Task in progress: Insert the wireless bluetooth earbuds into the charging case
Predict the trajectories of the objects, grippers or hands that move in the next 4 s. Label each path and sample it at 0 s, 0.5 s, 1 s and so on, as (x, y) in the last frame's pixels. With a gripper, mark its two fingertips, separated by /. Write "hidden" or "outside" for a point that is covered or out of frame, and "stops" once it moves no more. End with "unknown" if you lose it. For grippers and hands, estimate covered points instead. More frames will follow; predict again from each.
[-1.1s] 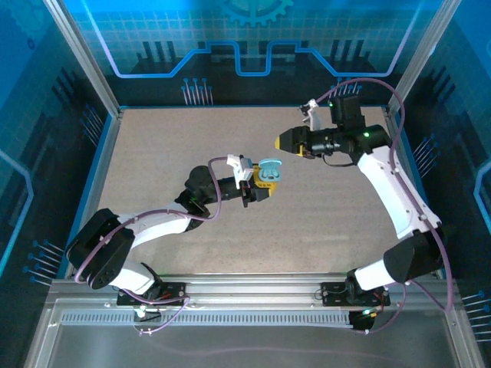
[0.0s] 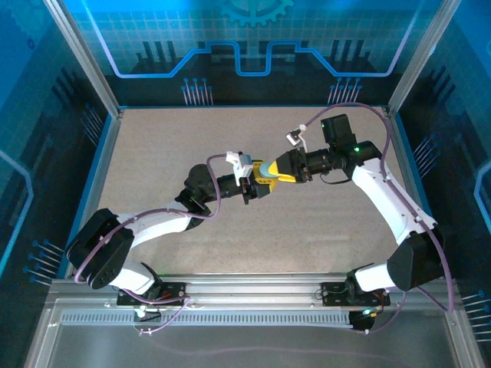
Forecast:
light blue earbud charging case: (268, 170) (268, 170) (273, 173) (275, 181) (274, 190) stops
robot's left gripper: (274, 169)/(277, 178) (274, 168)/(278, 179) (269, 169)/(276, 184) (253, 160)/(266, 176) (248, 159)/(264, 176) (245, 159)/(262, 176) (232, 153)/(254, 169) (164, 162)/(192, 162) (157, 181)/(183, 180)
robot's right gripper: (270, 171)/(274, 176) (272, 170)/(273, 173) (278, 166)/(280, 169) (276, 184)/(280, 187) (273, 188)/(277, 191) (272, 188)/(278, 193) (286, 177)/(301, 181) (320, 183)/(342, 180) (315, 178)/(340, 174)

